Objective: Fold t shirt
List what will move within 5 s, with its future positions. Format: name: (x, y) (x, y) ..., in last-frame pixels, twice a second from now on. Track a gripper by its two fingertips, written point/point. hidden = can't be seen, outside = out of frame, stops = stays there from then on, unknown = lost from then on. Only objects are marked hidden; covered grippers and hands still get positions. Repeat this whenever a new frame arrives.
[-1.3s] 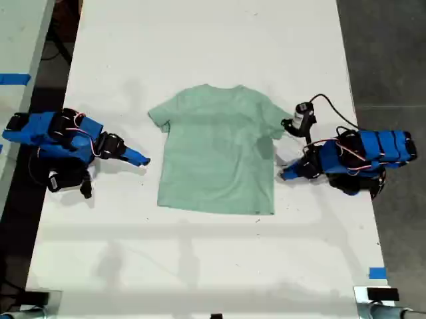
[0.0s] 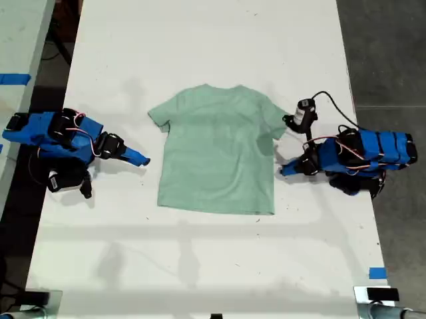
robot's right gripper: (286, 170)/(284, 172) (289, 149)/(287, 148) (297, 124)/(291, 121) (302, 120)/(287, 113) (301, 121)/(288, 112) (292, 123)/(288, 120) (291, 114)/(290, 114) (254, 104)/(253, 104) (221, 132)/(217, 133) (249, 116)/(236, 116) (285, 153)/(284, 153)

